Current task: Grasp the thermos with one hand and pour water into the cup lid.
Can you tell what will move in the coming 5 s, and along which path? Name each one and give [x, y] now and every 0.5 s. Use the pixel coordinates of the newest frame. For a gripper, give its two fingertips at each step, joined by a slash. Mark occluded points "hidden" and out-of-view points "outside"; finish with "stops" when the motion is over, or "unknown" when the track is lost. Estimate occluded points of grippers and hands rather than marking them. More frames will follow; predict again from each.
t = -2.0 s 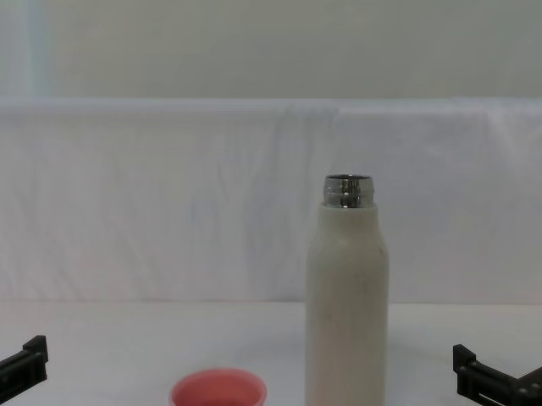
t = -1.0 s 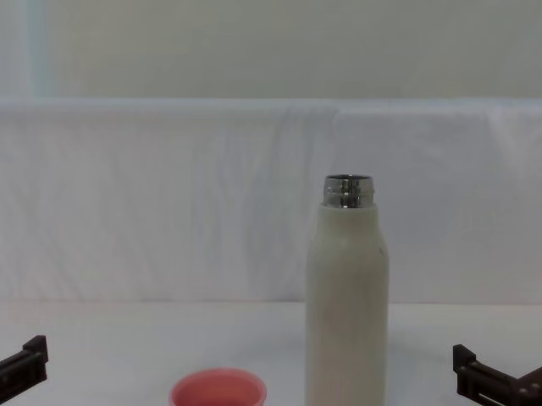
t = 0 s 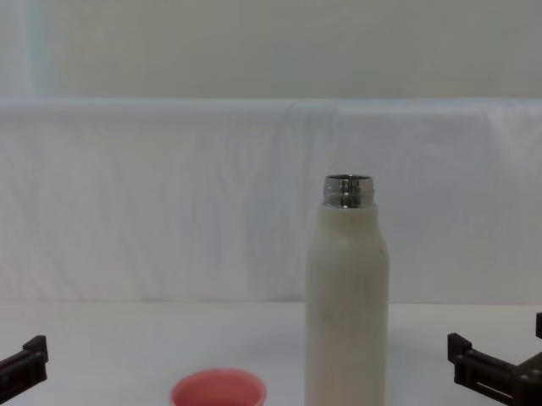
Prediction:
robot's right gripper: [451, 335]/[537, 320] [440, 323]/[516, 308] [390, 337]/[461, 317] [360, 345]/[429, 327] [346, 334]/[413, 319] [331, 328]/[398, 314] [318, 322]/[384, 309] [311, 316]/[377, 305] [303, 313]/[368, 301] [296, 312]/[362, 301] [295, 307]/[360, 297]

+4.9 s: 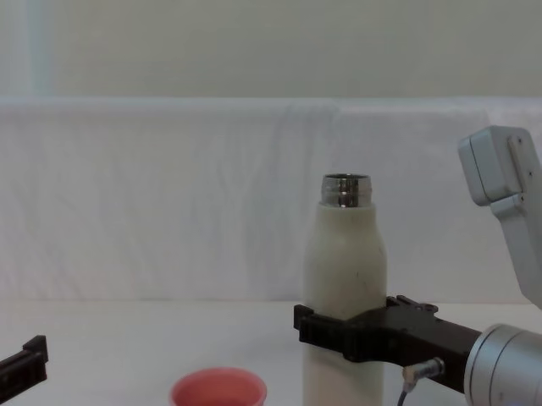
white thermos: [345, 304] [346, 304] [351, 303] [377, 293] [386, 300] [385, 321] [384, 337] [379, 351] [374, 346] [369, 342] [366, 338]
robot's right gripper: [295, 308]/[361, 298] [296, 307]/[359, 297] [299, 306]/[362, 296] [330, 290]/[395, 274] [338, 308]/[400, 266] [335, 348]/[385, 282] [335, 364]/[374, 287] [346, 385]/[373, 300] [346, 380]/[366, 294] [345, 375]/[360, 289] [346, 372]/[357, 285]

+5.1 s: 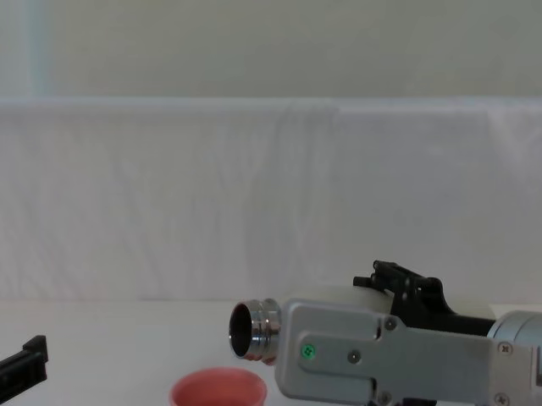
white thermos: [365, 337] [360, 331] [359, 328] [357, 326] [354, 323] [351, 321] [348, 318] [350, 318] [351, 320] [352, 317] [353, 314]
robot's right gripper: [346, 370]/[356, 284] [343, 365]/[351, 279] [345, 364]/[348, 279] [345, 361]/[348, 276] [343, 359]/[345, 274] [340, 357]/[339, 272] [337, 353]/[335, 269] [340, 352]/[336, 268] [341, 353]/[336, 269] [343, 351]/[338, 267] [343, 347]/[338, 263]

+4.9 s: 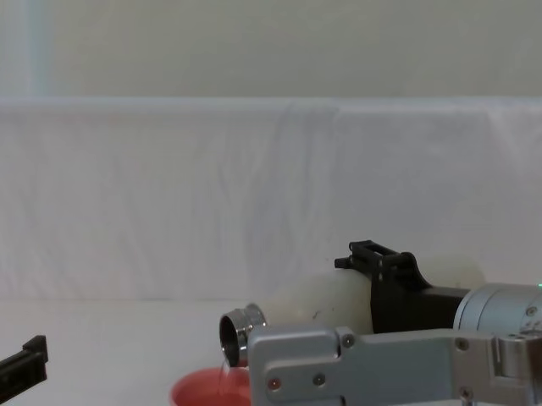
white thermos: [353, 314] [352, 312] [352, 314] [363, 307] [382, 293] [401, 281] [424, 277] [406, 277] [369, 284] [345, 292] [333, 298]
robot's right gripper: [344, 349]/[338, 264] [343, 347]/[337, 263] [343, 349]/[336, 266] [344, 349]/[339, 265] [353, 339]/[359, 252] [377, 311]/[412, 230] [391, 296]/[448, 241] [353, 277]/[417, 251] [321, 279]/[384, 270] [294, 288]/[357, 279] [283, 298]/[346, 287]

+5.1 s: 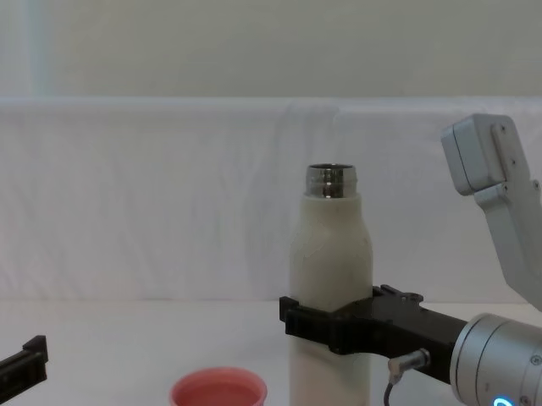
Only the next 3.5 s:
robot's right gripper: [282, 300]/[345, 288] [278, 306]/[341, 294] [279, 310]/[342, 297] [278, 310]/[343, 297] [278, 310]/[344, 296] [290, 316]/[357, 300] [317, 322]/[386, 307] [348, 373]/[421, 356]

